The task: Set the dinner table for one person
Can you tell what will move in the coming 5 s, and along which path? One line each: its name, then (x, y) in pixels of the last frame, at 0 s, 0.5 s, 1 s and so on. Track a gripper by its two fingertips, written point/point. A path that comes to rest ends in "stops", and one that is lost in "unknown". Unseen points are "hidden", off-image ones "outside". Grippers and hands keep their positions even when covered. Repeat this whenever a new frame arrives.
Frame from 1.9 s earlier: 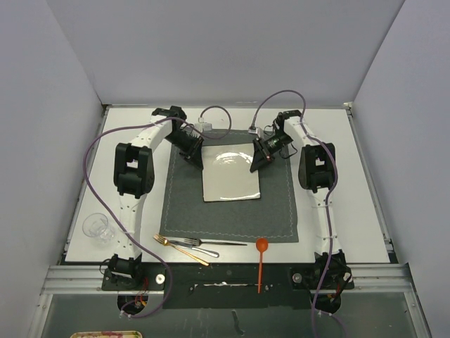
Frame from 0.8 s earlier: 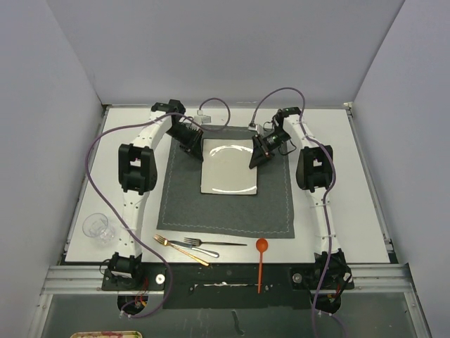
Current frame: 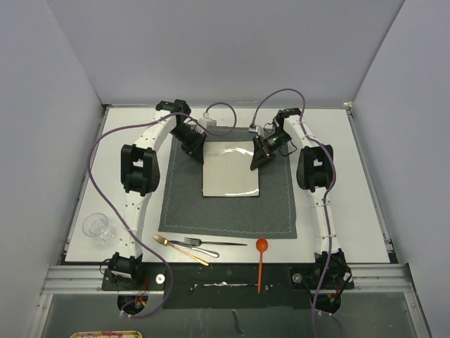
robot's left gripper: (203, 163)/(204, 164) (203, 159)/(203, 159) (207, 162)/(208, 163) (211, 163)/(212, 164) (202, 166)/(202, 166) (206, 172)/(206, 172) (202, 177)/(203, 176) (205, 173)/(207, 172) (208, 172)/(210, 171) (212, 172)/(213, 171) (213, 172)/(214, 171)

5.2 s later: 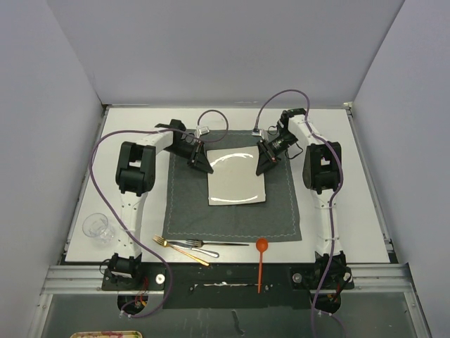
square white plate: (236, 176) (233, 173) (233, 177) (232, 182) (230, 184) stops
robot's left gripper: (213, 171)/(214, 171) (211, 166)/(211, 165) (210, 171)/(211, 171) (208, 176)/(209, 175) (205, 178)/(206, 178) stops
robot's right gripper: (256, 175)/(257, 175) (254, 173)/(255, 173) (254, 179)/(255, 180) (253, 183)/(254, 184) stops

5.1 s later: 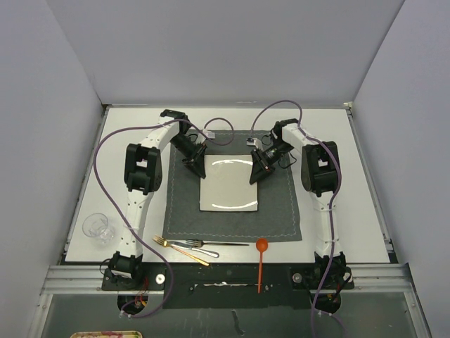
robot's left gripper: (204, 177)/(205, 177) (204, 176)/(205, 176) (203, 172)/(204, 172) (204, 171)/(205, 171) (204, 169)/(205, 169) (205, 170)/(206, 170) (204, 171)/(205, 171) (204, 171)/(205, 171) (204, 171)/(205, 171) (198, 168)/(203, 170) (197, 167)/(202, 169)

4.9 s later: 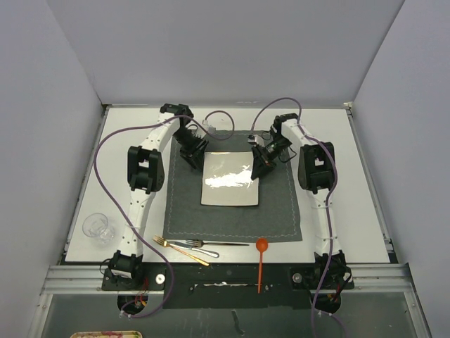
robot's left gripper: (197, 168)/(202, 170) (197, 167)/(201, 169) (194, 164)/(199, 167) (192, 156)/(198, 159) (177, 143)/(184, 147) (172, 144)/(179, 148) (172, 145)/(179, 148) (172, 148)/(178, 151) (171, 149)/(178, 152) (171, 148)/(178, 152) (175, 144)/(181, 148)
robot's right gripper: (252, 180)/(253, 180) (251, 179)/(252, 180) (249, 179)/(251, 180) (249, 179)/(250, 180) (249, 179)/(251, 179) (250, 181)/(251, 181) (250, 180)/(253, 182) (250, 179)/(254, 180) (254, 177)/(258, 178) (256, 177)/(262, 177) (270, 180)/(275, 179)

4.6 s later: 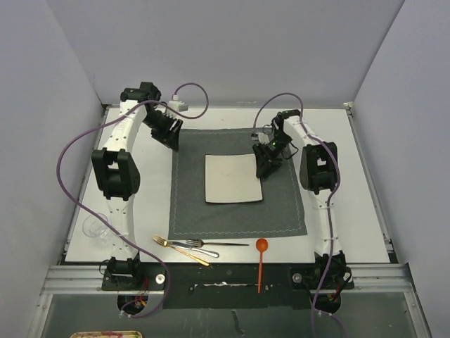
robot's left gripper: (172, 147)/(178, 150) (177, 146)/(183, 150) (179, 147)/(186, 151) (183, 147)/(190, 152) (188, 147)/(194, 152) (185, 145)/(191, 151) (185, 143)/(191, 149) (196, 145)/(201, 151) (183, 138)/(190, 146) (160, 159)/(168, 167) (140, 154)/(151, 162)
robot's right gripper: (258, 177)/(264, 177) (272, 180)/(277, 179) (276, 176)/(280, 176) (275, 162)/(277, 162) (270, 162)/(272, 161) (271, 162)/(273, 161) (272, 162)/(274, 161) (272, 162)/(273, 161) (271, 156)/(272, 156) (272, 142)/(273, 141) (272, 138)/(274, 137)

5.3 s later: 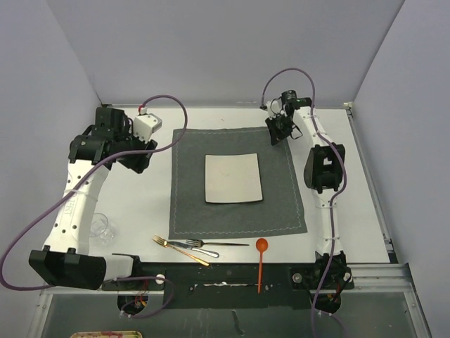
robot's left gripper: (136, 156)/(148, 164) (141, 163)/(153, 171) (158, 183)/(168, 189) (181, 200)/(186, 206) (186, 206)/(189, 212) (190, 216)/(192, 221) (187, 221)/(189, 226) (186, 224)/(188, 228) (186, 225)/(187, 229) (188, 203)/(191, 213) (154, 189)/(163, 202)
robot's right gripper: (273, 144)/(274, 144) (279, 164)/(280, 163) (284, 178)/(284, 177) (281, 201)/(281, 200) (284, 213)/(284, 212) (286, 220)/(286, 219) (286, 217)/(287, 216) (286, 215)/(287, 214) (288, 214)/(288, 213) (288, 212)/(288, 211) (279, 197)/(280, 196)

